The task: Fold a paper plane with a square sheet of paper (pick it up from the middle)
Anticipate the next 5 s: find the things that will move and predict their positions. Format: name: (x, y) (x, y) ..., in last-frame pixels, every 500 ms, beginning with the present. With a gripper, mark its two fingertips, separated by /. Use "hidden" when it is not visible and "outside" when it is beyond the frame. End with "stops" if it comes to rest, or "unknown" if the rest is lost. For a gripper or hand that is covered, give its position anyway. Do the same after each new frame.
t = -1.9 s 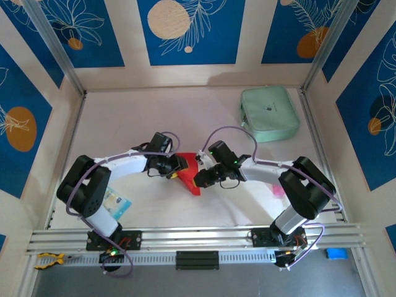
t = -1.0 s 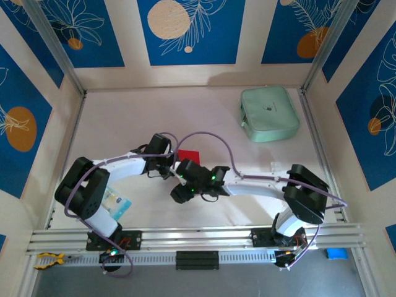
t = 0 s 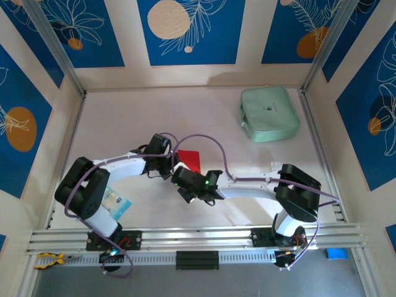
robot's left gripper: (183, 170)/(184, 170) (174, 168)/(184, 162) (191, 152)/(192, 151) (193, 163)/(193, 163) stops
robot's right gripper: (188, 185)/(188, 184) (189, 185)/(189, 184) (186, 185)/(187, 185) (188, 185)/(188, 185) (192, 180)/(193, 180) (194, 179)/(195, 179) stops

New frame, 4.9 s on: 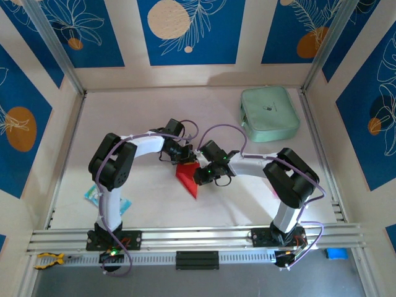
robot's left gripper: (194, 163)/(194, 163) (194, 163)/(194, 163) (194, 163)/(194, 163) (187, 159)/(190, 158) (184, 164)/(186, 163) stops

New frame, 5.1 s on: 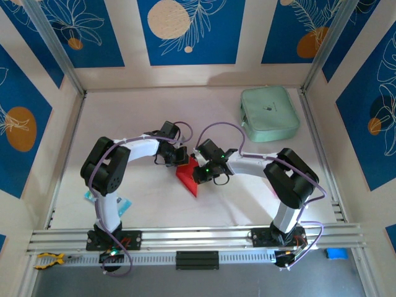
robot's left gripper: (187, 164)/(187, 164) (187, 164)/(187, 164) (186, 164)/(188, 163) (179, 157)/(182, 156) (188, 173)/(188, 173) (187, 178)/(188, 177) (185, 181)/(185, 181) stops
robot's right gripper: (196, 179)/(196, 179) (196, 180)/(196, 180) (196, 180)/(196, 180) (196, 180)/(196, 180) (196, 180)/(196, 180) (195, 180)/(196, 180) (195, 180)/(196, 180) (195, 179)/(198, 178) (185, 184)/(186, 184) (187, 190)/(188, 190) (191, 195)/(192, 195)

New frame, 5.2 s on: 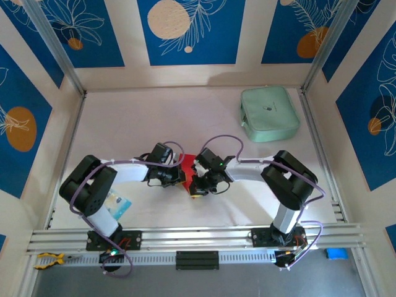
robot's left gripper: (185, 181)/(186, 181) (185, 181)/(186, 181) (186, 181)/(186, 181) (185, 182)/(185, 181) (185, 186)/(185, 186) (184, 186)/(185, 186) (184, 188)/(186, 187) (180, 186)/(181, 186) (172, 180)/(173, 180) (173, 173)/(175, 173) (183, 184)/(184, 184)
robot's right gripper: (192, 195)/(192, 195) (189, 191)/(189, 191) (191, 197)/(191, 197) (198, 203)/(198, 203) (192, 191)/(192, 192) (191, 195)/(192, 195) (192, 194)/(193, 195) (193, 194)/(194, 194) (193, 194)/(194, 194) (195, 193)/(195, 193) (198, 194)/(199, 194)

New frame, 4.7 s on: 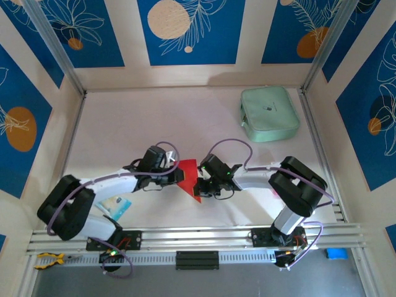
robot's left gripper: (183, 178)/(185, 177) (183, 184)/(184, 184) (183, 184)/(184, 183) (183, 183)/(183, 183) (183, 183)/(183, 183) (173, 181)/(182, 179) (166, 179)/(176, 174) (167, 175)/(176, 170) (170, 174)/(178, 169) (176, 171)/(180, 168) (175, 163)/(175, 162)
robot's right gripper: (196, 193)/(196, 193) (197, 192)/(198, 192) (190, 191)/(190, 191) (201, 201)/(201, 201) (207, 200)/(209, 200) (204, 188)/(210, 189) (191, 179)/(197, 180) (193, 179)/(194, 180) (194, 177)/(195, 177) (196, 178)/(196, 178) (200, 170)/(208, 171)

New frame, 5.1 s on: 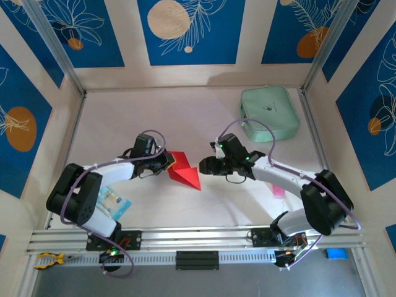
robot's right gripper: (201, 169)/(210, 169) (190, 187)/(197, 180) (187, 181)/(193, 174) (190, 180)/(193, 176) (192, 181)/(195, 177) stops

